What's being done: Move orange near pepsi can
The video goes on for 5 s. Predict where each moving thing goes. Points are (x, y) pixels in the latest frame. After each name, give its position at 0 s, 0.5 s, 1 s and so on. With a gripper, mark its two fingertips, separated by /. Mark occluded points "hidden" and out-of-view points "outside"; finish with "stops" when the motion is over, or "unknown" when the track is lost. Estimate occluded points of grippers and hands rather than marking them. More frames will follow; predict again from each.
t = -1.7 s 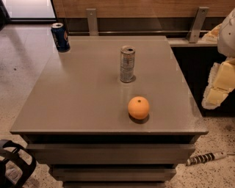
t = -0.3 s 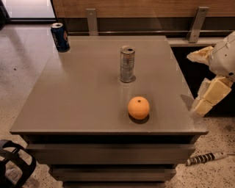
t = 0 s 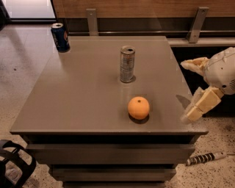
orange: (139, 108) (139, 108) (139, 108) (139, 108) (139, 108) (139, 108) (139, 107) (138, 106) (137, 105) (132, 100) (120, 86)
robot gripper: (181, 64)/(184, 122) (171, 69)/(170, 125) (164, 73)/(161, 128) (159, 77)/(155, 130) (152, 79)/(149, 131) (145, 79)/(143, 132) (138, 86)/(136, 125) (133, 92)/(131, 118) (131, 94)/(130, 116) (126, 91)/(125, 111) (114, 78)/(113, 98)

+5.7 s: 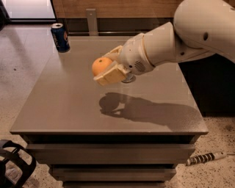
orange: (103, 68) (96, 47) (100, 25) (103, 12) (98, 15) (92, 18) (92, 24) (94, 32) (94, 37) (87, 42) (83, 46)
robot gripper: (99, 62)/(96, 81) (92, 41)/(89, 60) (96, 19)/(91, 35) (99, 5)/(95, 19) (94, 10)/(90, 23) (88, 14)/(85, 27) (88, 20)/(84, 32) (89, 28)/(87, 38) (90, 33)/(87, 43) (83, 39)/(80, 47) (80, 42)/(76, 50)

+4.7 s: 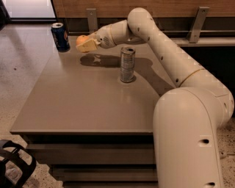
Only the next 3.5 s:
orange: (84, 44) (83, 46) (82, 49) (81, 50) (79, 50) (78, 51) stops
robot gripper: (80, 40)/(77, 49) (79, 43)/(76, 51) (79, 46)/(75, 54) (77, 47)/(74, 55) (76, 47)/(72, 56) (75, 47)/(71, 56) (74, 48)/(70, 56) (73, 48)/(69, 57)

